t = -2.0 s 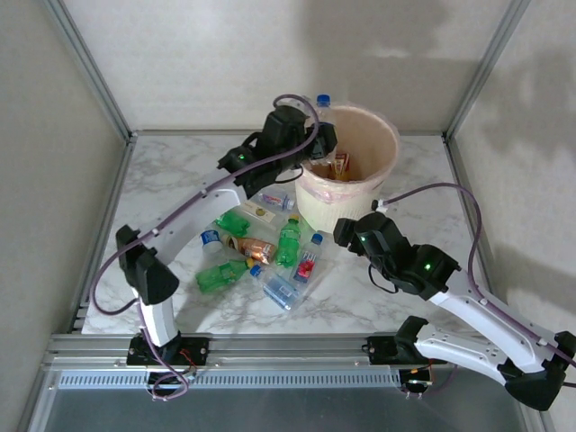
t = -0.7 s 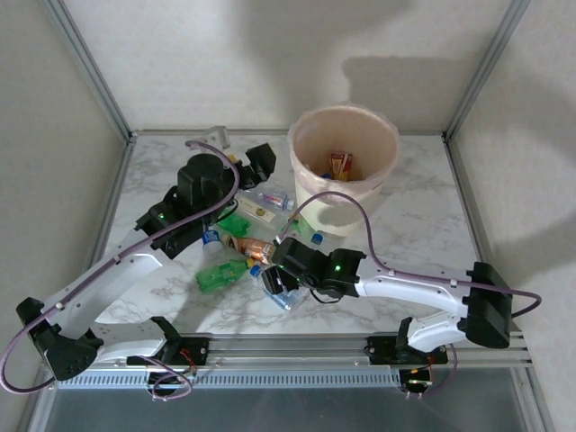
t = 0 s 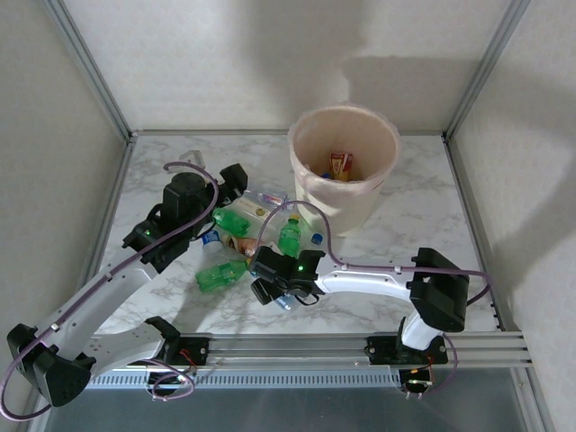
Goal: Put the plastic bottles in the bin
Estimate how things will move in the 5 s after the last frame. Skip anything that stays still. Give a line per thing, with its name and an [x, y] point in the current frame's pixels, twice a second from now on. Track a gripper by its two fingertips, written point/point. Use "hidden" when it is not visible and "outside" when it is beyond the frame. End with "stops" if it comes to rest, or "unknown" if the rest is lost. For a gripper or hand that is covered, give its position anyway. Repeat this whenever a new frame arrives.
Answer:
clear bottle with pale blue label: [276, 287] [276, 287] [278, 289] [274, 272] [303, 221] [342, 162] [361, 148] hidden [358, 178] stops
robot's left gripper: [208, 181]/[237, 168] [209, 187]/[237, 174] [209, 189]/[237, 176] [209, 190]/[236, 176] [209, 190]/[236, 176] [209, 191]/[235, 177] [205, 193]/[232, 179] [204, 196]/[230, 182] [200, 200]/[226, 184] [200, 202]/[224, 186] [198, 204]/[222, 188]
robot's right gripper: [262, 289]/[285, 274] [261, 292]/[282, 275] [266, 295]/[283, 281] [268, 283]/[282, 272] [270, 208]/[289, 203] [354, 114]/[374, 119] [358, 126]/[380, 132] [355, 126]/[381, 133] [284, 212]/[316, 208] [300, 255]/[331, 256] [301, 265]/[330, 268]

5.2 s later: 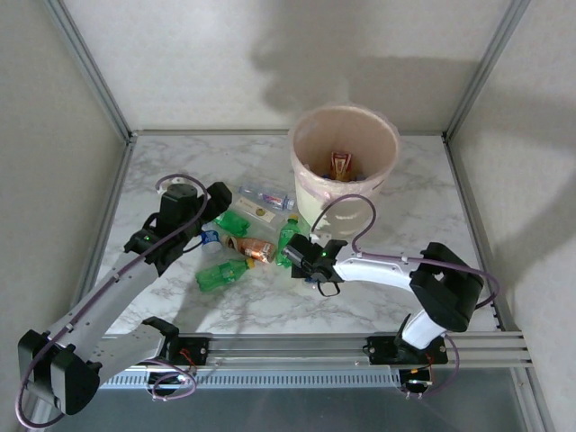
clear bottle with red label: [314, 260] [307, 257] [297, 252] [309, 220] [321, 187] [333, 155] [338, 159] [342, 163] stops
robot's left gripper: [198, 206]/[222, 189] [197, 206]/[221, 189] [197, 208]/[220, 191] [197, 209]/[220, 191] [195, 208]/[218, 191] [193, 211]/[215, 193] [189, 223]/[211, 205] [195, 245]/[215, 228] [197, 253]/[217, 238] [200, 255]/[217, 242] [198, 252]/[213, 241]
robot's right gripper: [301, 268]/[329, 270] [304, 270]/[324, 271] [289, 263]/[306, 262] [292, 186]/[312, 187] [334, 131]/[353, 135] [323, 137]/[348, 141] [310, 141]/[337, 143] [281, 185]/[308, 182] [284, 195]/[310, 193] [286, 201]/[312, 199] [290, 198]/[315, 197]

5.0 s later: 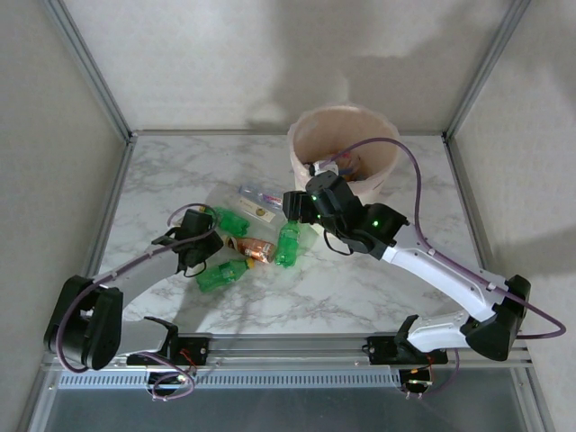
clear bottle with dark blue label: [211, 244] [203, 203] [234, 146] [303, 123] [326, 142] [334, 169] stops
green bottle with yellow cap: [288, 241] [288, 241] [288, 241] [288, 241] [288, 241] [288, 241] [287, 241] [287, 241] [284, 240] [278, 235] [271, 230]
robot's left gripper: [198, 252]/[213, 241] [192, 229]/[205, 217] [224, 154]/[239, 145] [310, 133]/[328, 129] [310, 141]/[337, 137] [262, 141]/[297, 135] [206, 178]/[237, 167] [204, 200]/[233, 188] stops
robot's right gripper: [289, 198]/[315, 197] [304, 191]/[330, 192] [352, 194]/[378, 202] [353, 220]/[377, 226] [336, 233]/[363, 238] [290, 251]/[321, 253] [282, 249]/[309, 251] [282, 251]/[306, 253] [279, 253]/[303, 255] [281, 255]/[301, 256] [278, 258]/[297, 258]

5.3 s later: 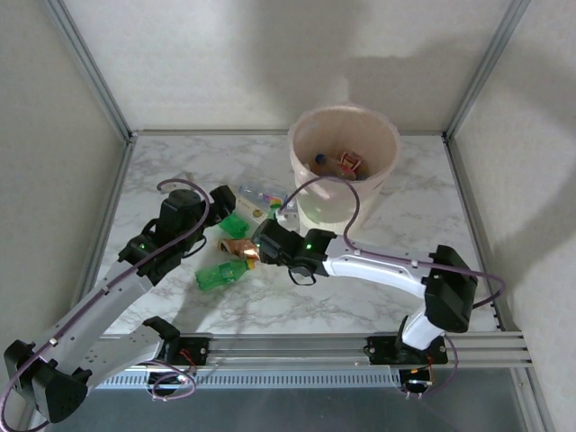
green bottle with yellow cap: [267, 228] [294, 156] [317, 147] [340, 155] [362, 162] hidden [354, 164] stops
green bottle with yellow cap: [222, 274] [222, 274] [222, 274] [222, 274] [222, 274] [222, 274] [222, 274] [223, 275] [228, 278] [233, 282] [246, 287]
robot's left gripper: [198, 204]/[225, 190] [195, 208]/[222, 194] [194, 212]/[221, 198] [193, 214]/[219, 200] [194, 217]/[220, 203] [197, 226]/[222, 213] [200, 245]/[222, 231] [196, 248]/[218, 233] [205, 260]/[229, 247] [219, 274]/[247, 266] [232, 282]/[258, 282]
robot's right gripper: [268, 248]/[289, 247] [271, 185]/[294, 186] [339, 136]/[361, 142] [351, 151]/[374, 156] [352, 146]/[381, 153] [300, 163]/[330, 163] [260, 203]/[290, 198] [244, 229]/[273, 222] [253, 233]/[282, 228] [260, 235]/[290, 230] [267, 233]/[297, 230]

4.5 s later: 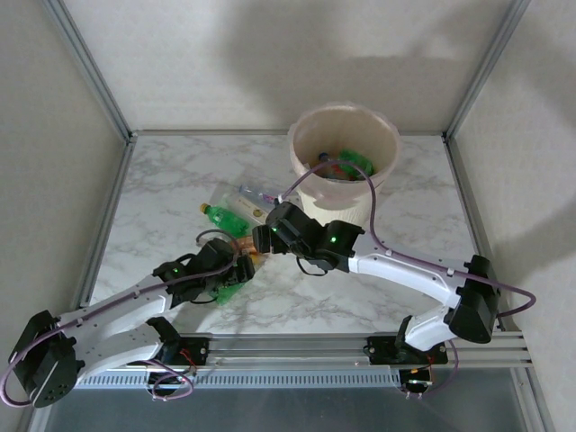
green bottle with yellow cap: [233, 282] [246, 287] [249, 287] [249, 287] [259, 242] [297, 133] [325, 137] [315, 151] stops
robot's left gripper: [220, 274]/[248, 267] [232, 282]/[258, 282] [236, 283]/[259, 284] [239, 283]/[257, 284] [253, 241]/[272, 240] [290, 135]/[310, 131] [317, 135]/[340, 131] [300, 130]/[330, 124] [201, 161]/[233, 148] [192, 212]/[218, 198] [182, 216]/[206, 200]
robot's right gripper: [260, 235]/[290, 230] [267, 233]/[297, 230] [271, 233]/[301, 231] [276, 231]/[306, 229] [312, 208]/[342, 211] [334, 223]/[362, 229] [334, 229]/[360, 235] [304, 234]/[333, 234] [255, 242]/[285, 233] [246, 225]/[273, 217] [246, 219]/[269, 211]

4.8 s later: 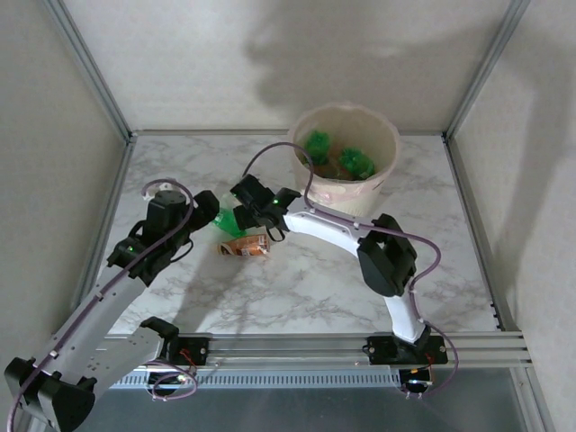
green bottle with yellow cap: [356, 164] [356, 164] [356, 164] [356, 164] [356, 164] [356, 164] [356, 164] [356, 164] [354, 163] [348, 160] [344, 159]
brown coffee bottle: [244, 246] [244, 247] [245, 247] [244, 249] [244, 249] [244, 250] [242, 258] [240, 266] stops
square clear bottle with cream label: [253, 212] [252, 212] [251, 213] [247, 216] [246, 216] [246, 216] [250, 180] [253, 144] [280, 129] [342, 146] [368, 156]
robot's right gripper: [244, 217]/[266, 210] [251, 222]/[273, 213] [251, 222]/[269, 214] [246, 227]/[268, 217] [245, 226]/[266, 217] [246, 226]/[261, 219] [240, 226]/[255, 218] [237, 189]/[254, 183] [302, 131]/[322, 130] [353, 147]/[379, 148] [353, 142]/[384, 144]

